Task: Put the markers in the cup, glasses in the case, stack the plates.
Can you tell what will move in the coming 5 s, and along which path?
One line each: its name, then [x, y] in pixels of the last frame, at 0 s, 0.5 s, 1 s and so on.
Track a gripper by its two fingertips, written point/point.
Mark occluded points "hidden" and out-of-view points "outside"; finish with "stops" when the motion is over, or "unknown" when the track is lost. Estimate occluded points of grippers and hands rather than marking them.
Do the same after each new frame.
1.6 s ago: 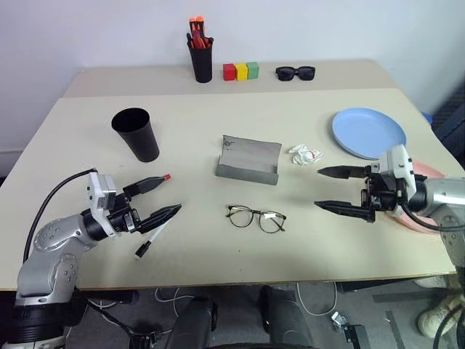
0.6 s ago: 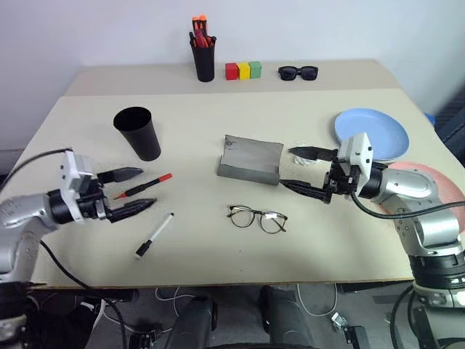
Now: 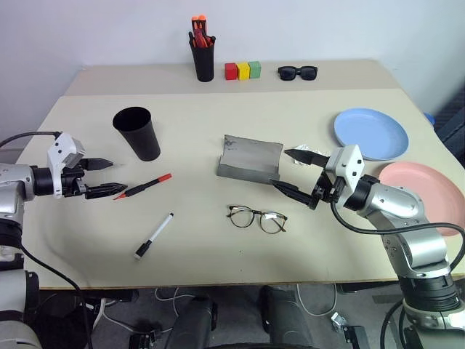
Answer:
red and black pen: [143, 187] [144, 153] [146, 120] [127, 67] [122, 74] [116, 81] [115, 94] [126, 123] [128, 129] stops
left gripper: [113, 164]/[128, 186] [124, 140]/[135, 155] [136, 116]/[143, 125] [126, 71]/[132, 73] [121, 77]/[126, 79] [116, 84]/[121, 84] [112, 88]/[120, 89] [103, 87]/[130, 91] [120, 124]/[146, 134] [144, 190]/[166, 207] [132, 238]/[157, 246]
right gripper: [284, 151]/[270, 180] [283, 153]/[269, 181] [281, 155]/[268, 183] [278, 159]/[265, 186] [278, 158]/[266, 186] [279, 158]/[266, 186] [284, 155]/[271, 182] [284, 155]/[271, 182] [284, 159]/[272, 188] [284, 167]/[274, 196] [281, 166]/[271, 195]

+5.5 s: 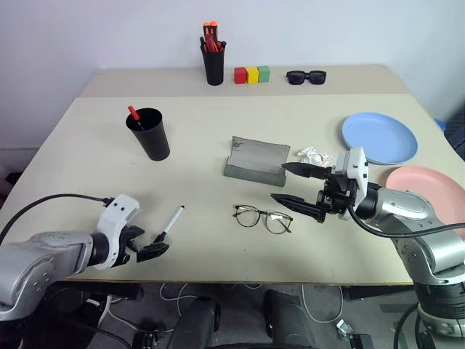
red and black pen: [128, 129] [128, 129] hidden hidden [128, 129] hidden [142, 126] stops
white marker with black cap: [167, 229] [169, 241] [163, 148] [146, 57] [111, 56] [116, 92] hidden hidden hidden hidden hidden
gray glasses case: [249, 160] [249, 160] [249, 160] [249, 160] [249, 160] [249, 160] [249, 160] [249, 161] [244, 165] [215, 168] [217, 169]
left gripper: [145, 232]/[169, 246] [166, 240]/[170, 245] [160, 152]/[166, 156] [145, 65]/[151, 68] [111, 63]/[118, 64] [118, 93]/[128, 97] [148, 94]/[173, 108] [242, 146]/[251, 165] [246, 174]/[248, 182] [219, 178]/[221, 185] [224, 171]/[225, 187]
right gripper: [281, 165]/[270, 195] [283, 163]/[272, 191] [282, 160]/[270, 189] [281, 156]/[268, 185] [281, 148]/[268, 176] [283, 151]/[269, 179] [284, 150]/[270, 178] [286, 151]/[271, 178] [288, 154]/[272, 181] [285, 153]/[269, 180] [278, 158]/[264, 185]

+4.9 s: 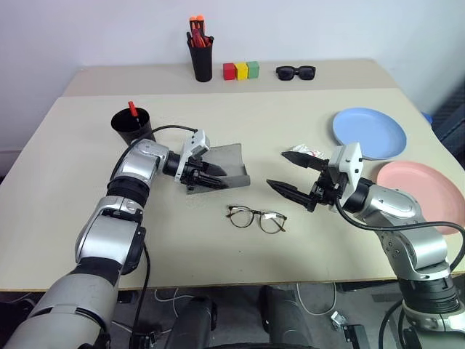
thin-framed eyeglasses: [256, 219] [256, 219] [259, 217] [262, 214] [263, 213] [264, 212] [262, 205] [247, 170] [226, 166] [216, 172] [217, 176]
left gripper: [227, 174]/[229, 187] [211, 159]/[210, 188] [201, 174]/[202, 205] [190, 189]/[193, 222] [193, 191]/[196, 225] [194, 191]/[197, 226] [191, 191]/[195, 226] [187, 187]/[192, 219] [185, 189]/[192, 221] [184, 187]/[191, 218] [177, 172]/[189, 200]
right gripper: [281, 153]/[266, 180] [266, 174]/[255, 203] [262, 190]/[255, 209] [257, 206]/[256, 214] [262, 206]/[261, 213] [263, 205]/[264, 211] [260, 197]/[262, 200] [249, 162]/[250, 166] [228, 160]/[229, 165] [218, 157]/[219, 172] [222, 148]/[218, 170]

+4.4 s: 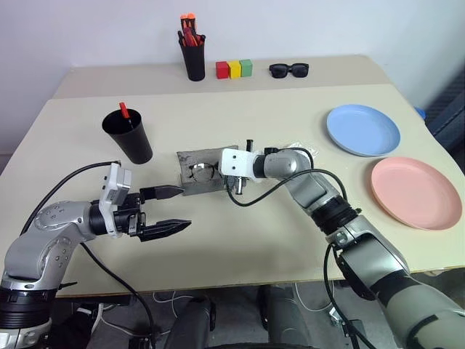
gray glasses case: [211, 171] [212, 171] [213, 172] [219, 172] [219, 172] [219, 172] [219, 172] [219, 174] [220, 177] [223, 186] [224, 190]
thin-framed eyeglasses: [216, 172] [217, 175] [217, 178] [222, 180] [222, 180] [222, 180] [222, 180] [222, 182] [223, 184] [225, 187] hidden
left gripper: [185, 190]/[192, 222] [178, 175]/[189, 203] [171, 160]/[187, 185] [171, 135]/[192, 151] [205, 118]/[211, 122] [220, 133]/[223, 136] [221, 152]/[224, 155] [218, 154]/[221, 157] [215, 152]/[218, 155] [216, 162]/[219, 165] [216, 159]/[220, 162]
right gripper: [217, 159]/[219, 172] [221, 150]/[219, 170] [225, 141]/[218, 168] [231, 133]/[220, 165] [248, 142]/[233, 173] [254, 144]/[237, 174] [254, 142]/[237, 172] [254, 142]/[236, 172] [253, 143]/[236, 173] [253, 142]/[236, 172] [259, 138]/[241, 166]

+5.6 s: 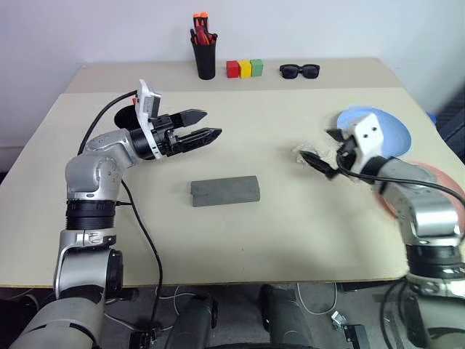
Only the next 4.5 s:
pink plate: [423, 198] [423, 198] [404, 169] [379, 134] [370, 127] stops
crumpled white paper: [307, 154] [307, 154] [307, 154] [307, 154] [307, 154] [302, 152] [298, 153] [321, 149] [350, 143] [377, 136]
left gripper: [207, 113]/[222, 130] [217, 137]/[227, 158] [215, 139]/[228, 161] [213, 136]/[229, 158] [212, 140]/[228, 161] [209, 141]/[225, 162] [209, 143]/[224, 164] [205, 142]/[220, 163] [201, 141]/[217, 162] [192, 148]/[206, 170]
right gripper: [326, 131]/[299, 151] [377, 180]/[362, 193] [365, 160]/[358, 170] [348, 133]/[344, 140] [344, 121]/[336, 127] [324, 134]/[305, 144] [310, 145]/[294, 153] [323, 125]/[309, 130] [346, 95]/[326, 102] [321, 103]/[304, 117]

